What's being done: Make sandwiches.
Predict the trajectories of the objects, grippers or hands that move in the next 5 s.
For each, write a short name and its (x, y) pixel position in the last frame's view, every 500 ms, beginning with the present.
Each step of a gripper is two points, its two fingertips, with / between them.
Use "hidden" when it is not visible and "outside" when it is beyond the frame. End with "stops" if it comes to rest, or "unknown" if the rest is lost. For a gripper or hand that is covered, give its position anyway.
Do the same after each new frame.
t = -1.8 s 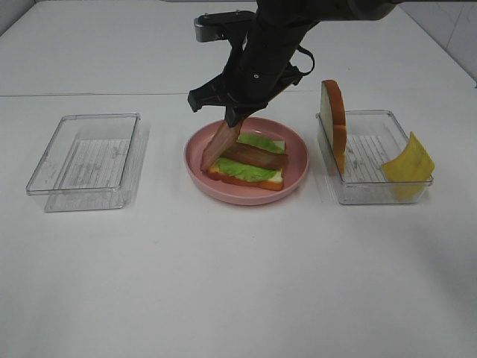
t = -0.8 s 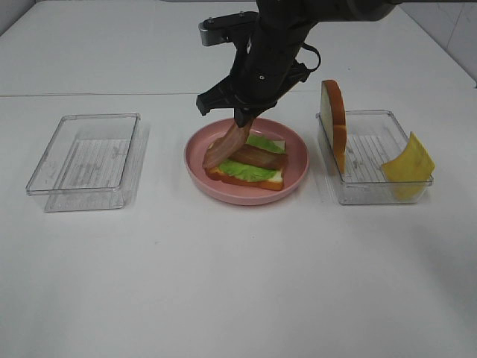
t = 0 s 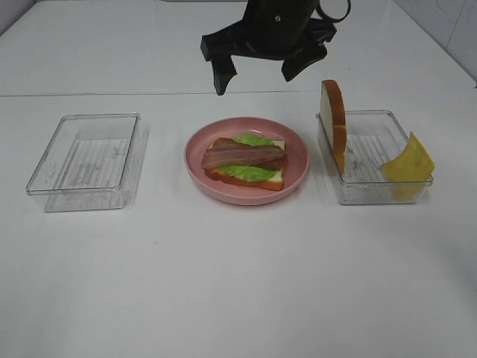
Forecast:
yellow cheese slice: (408, 167) (408, 167) (408, 167) (408, 167) (408, 167) (408, 167) (408, 167) (408, 166) (427, 118) (394, 70) (302, 70)
black robot gripper: (221, 95)/(287, 81) (283, 99)/(351, 92) (345, 103)/(416, 103) (393, 112)/(464, 118) (386, 141)/(447, 146) (387, 159)/(433, 161) (405, 159)/(430, 157) (417, 159)/(428, 156) (437, 110)/(445, 108) (403, 62)/(409, 61) (308, 61)/(314, 60)

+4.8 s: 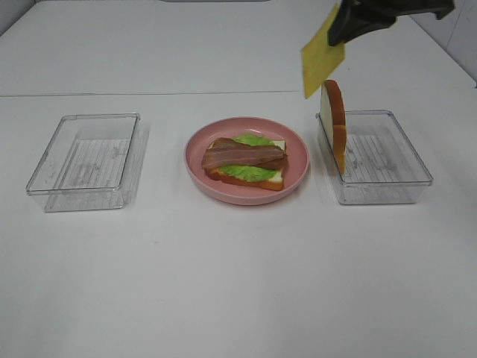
yellow cheese slice: (323, 53) (271, 97) (220, 140) (229, 144) (236, 148) (241, 152) (245, 155) stops
black robot gripper: (330, 44)/(336, 43) (276, 87)/(281, 85) (221, 129)/(226, 128) (235, 135)/(240, 133) (243, 136)/(250, 135) (247, 116)/(282, 113) (252, 97)/(314, 90) (278, 78)/(350, 70) (301, 68)/(369, 65) (299, 95)/(362, 94) (303, 114)/(362, 117)

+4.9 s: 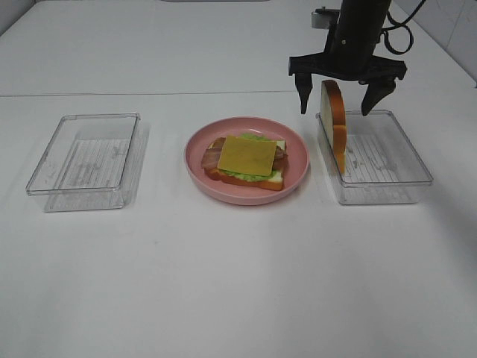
white bread slice: (333, 125) (335, 128) (337, 123) (341, 97) (351, 49) (268, 72) (236, 98) (238, 113) (240, 128) (242, 140) (247, 145)
black robot gripper: (303, 114)/(364, 116) (317, 117)/(353, 115) (328, 110)/(350, 104) (335, 82)/(359, 75) (347, 28)/(378, 25) (270, 54)/(302, 58) (238, 84)/(267, 89) (238, 97)/(268, 104) (238, 110)/(269, 120) (239, 121)/(274, 135) (247, 123)/(292, 145)

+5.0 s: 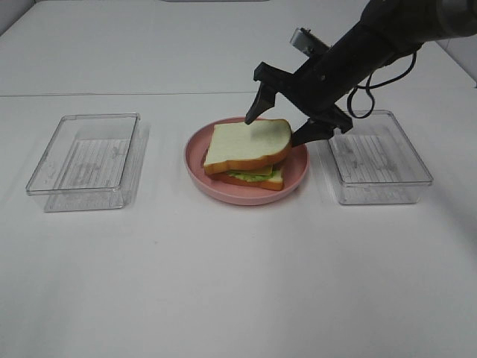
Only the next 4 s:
black robot gripper: (247, 123)/(292, 145) (314, 95)/(371, 100) (415, 102)/(457, 103) outside outside outside outside outside outside

